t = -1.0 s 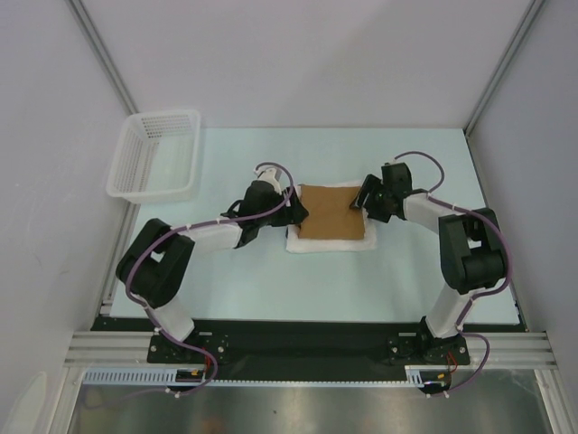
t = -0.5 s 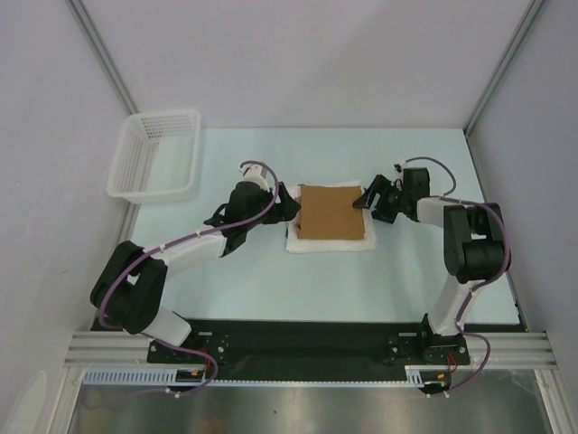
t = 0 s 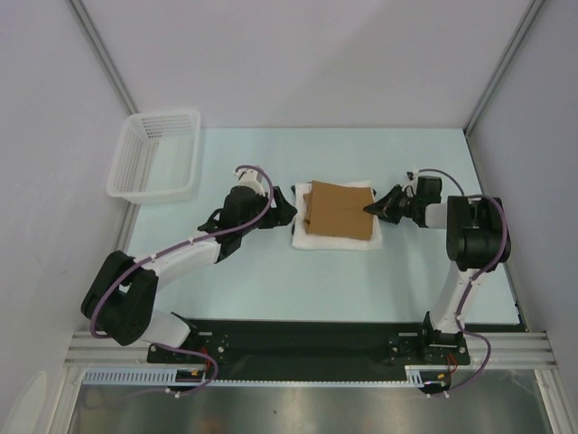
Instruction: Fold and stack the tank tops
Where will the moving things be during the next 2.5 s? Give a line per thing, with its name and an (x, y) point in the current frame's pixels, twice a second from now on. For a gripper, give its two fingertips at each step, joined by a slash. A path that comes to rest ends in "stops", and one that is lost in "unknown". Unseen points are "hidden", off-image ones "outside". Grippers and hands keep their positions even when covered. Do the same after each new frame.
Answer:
folded brown tank top: (340, 211) (416, 224) (454, 232) stops
folded white tank top: (337, 216) (413, 228) (452, 237) stops
robot's left gripper: (274, 211)/(295, 209) (275, 213)/(296, 210) (269, 214)/(291, 212) (243, 211)/(271, 209) (234, 237)/(261, 238) (229, 240)/(256, 244)
robot's right gripper: (367, 210)/(367, 210) (458, 238)/(458, 238) (495, 239)/(491, 265) (444, 183)/(466, 206) (343, 221)/(369, 222) (330, 240)/(355, 238)

